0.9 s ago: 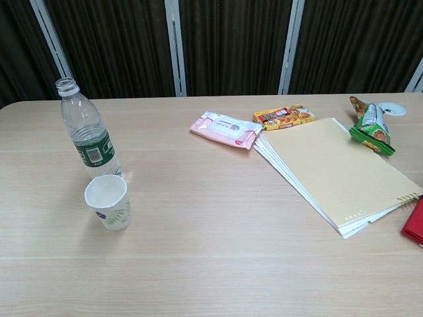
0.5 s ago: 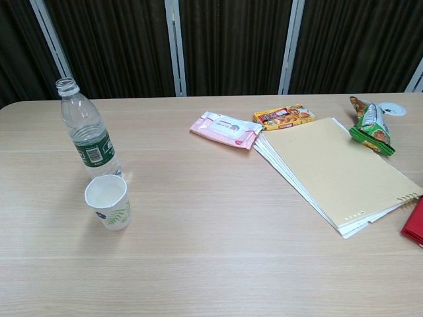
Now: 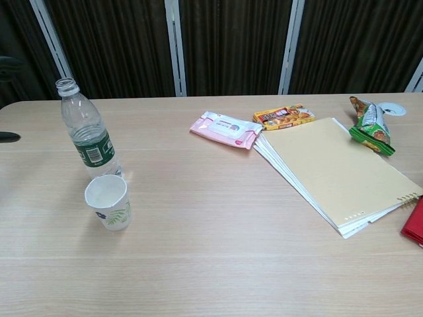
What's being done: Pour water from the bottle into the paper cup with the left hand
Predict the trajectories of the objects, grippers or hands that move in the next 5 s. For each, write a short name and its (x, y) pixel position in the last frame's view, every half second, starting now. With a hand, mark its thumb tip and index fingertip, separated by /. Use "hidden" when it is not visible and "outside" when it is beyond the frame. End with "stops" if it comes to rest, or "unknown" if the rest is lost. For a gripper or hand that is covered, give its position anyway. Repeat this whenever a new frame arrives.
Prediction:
clear plastic water bottle with green label: (89, 133) (89, 133) (90, 133) (95, 132) (89, 127) (42, 112) (29, 132) (52, 142) (60, 144) (61, 145) (59, 142)
left robot hand: (20, 137)/(23, 64) (75, 142)/(66, 89) (106, 144)/(101, 104) (117, 139)/(119, 121) (107, 133)/(111, 122) (62, 125)/(70, 113) (49, 150)/(61, 129) (69, 162)/(85, 134) (73, 164)/(93, 134) stops

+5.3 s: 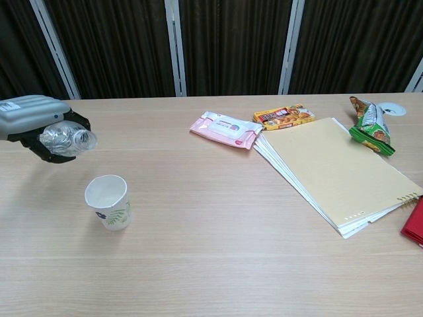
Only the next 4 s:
clear plastic water bottle with green label: (56, 136) (69, 96) (104, 111) (102, 121) (99, 129) (97, 133) (93, 136) stops
left robot hand: (75, 157)/(90, 127) (89, 107)/(96, 98) (121, 112)/(125, 102) (119, 122)/(123, 112) (118, 126)/(120, 115) (116, 121)/(113, 103) (97, 120)/(95, 92) (78, 125)/(84, 89) outside

